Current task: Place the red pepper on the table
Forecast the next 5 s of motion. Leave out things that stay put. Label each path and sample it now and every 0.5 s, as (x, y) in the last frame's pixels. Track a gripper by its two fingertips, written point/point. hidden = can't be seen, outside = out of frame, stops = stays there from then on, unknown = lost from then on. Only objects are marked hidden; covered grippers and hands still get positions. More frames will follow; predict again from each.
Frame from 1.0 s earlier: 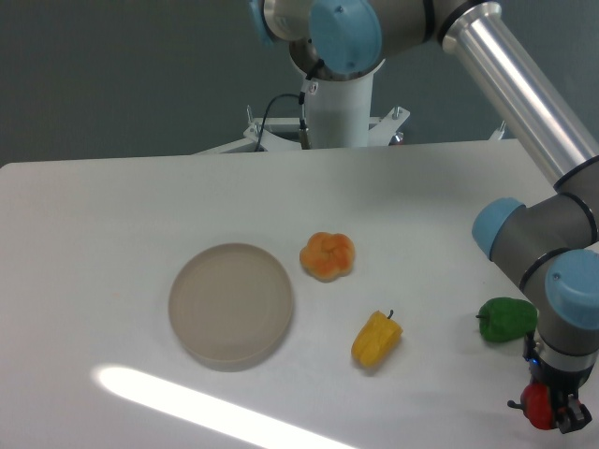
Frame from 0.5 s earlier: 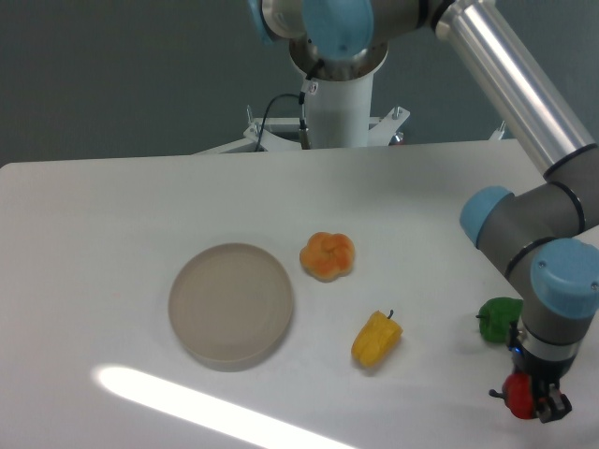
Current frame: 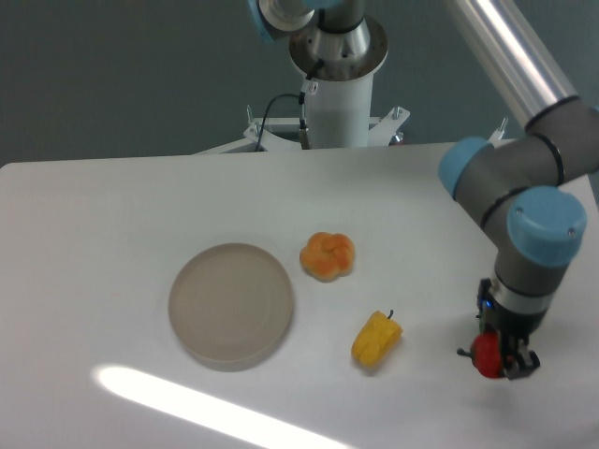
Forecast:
red pepper: (490, 355) (449, 288) (428, 263) (415, 254) (406, 250) (401, 248) stops
gripper: (501, 367)/(490, 342) (456, 297)/(448, 274) (432, 270)/(425, 248) (421, 263)/(418, 243) (403, 258)/(401, 238) (403, 258)/(403, 239) (402, 261)/(402, 241) (402, 262)/(402, 242) (402, 262)/(402, 242) (402, 263)/(402, 241) (403, 267)/(403, 235)

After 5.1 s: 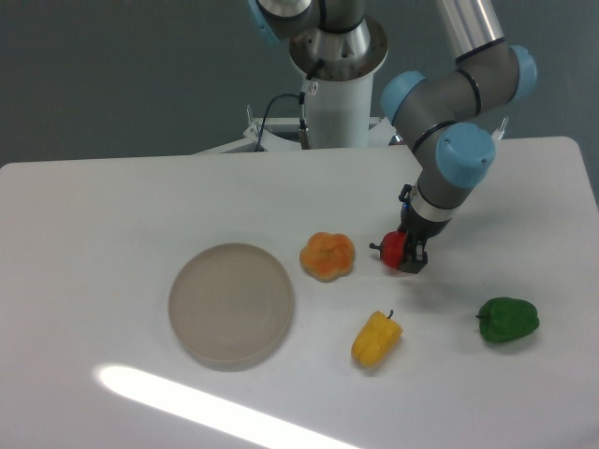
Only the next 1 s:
gripper: (403, 267)/(403, 234) (414, 269)/(413, 227) (432, 277)/(417, 233)

